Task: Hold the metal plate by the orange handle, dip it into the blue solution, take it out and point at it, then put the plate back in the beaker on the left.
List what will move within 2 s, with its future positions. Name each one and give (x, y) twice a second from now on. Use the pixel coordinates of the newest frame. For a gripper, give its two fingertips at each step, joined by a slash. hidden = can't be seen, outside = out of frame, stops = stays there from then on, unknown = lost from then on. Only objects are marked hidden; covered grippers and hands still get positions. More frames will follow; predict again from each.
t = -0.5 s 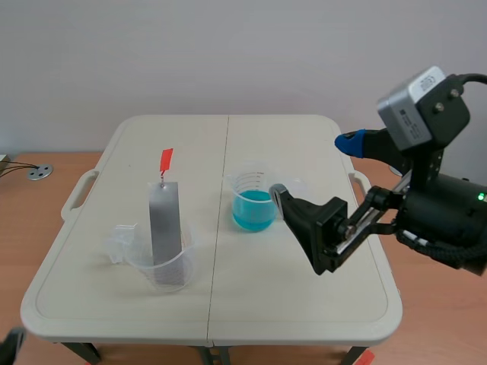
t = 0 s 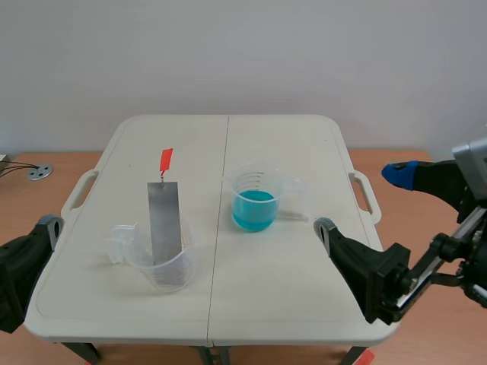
robot's left gripper: outside/(50, 221) outside/(69, 245) stops

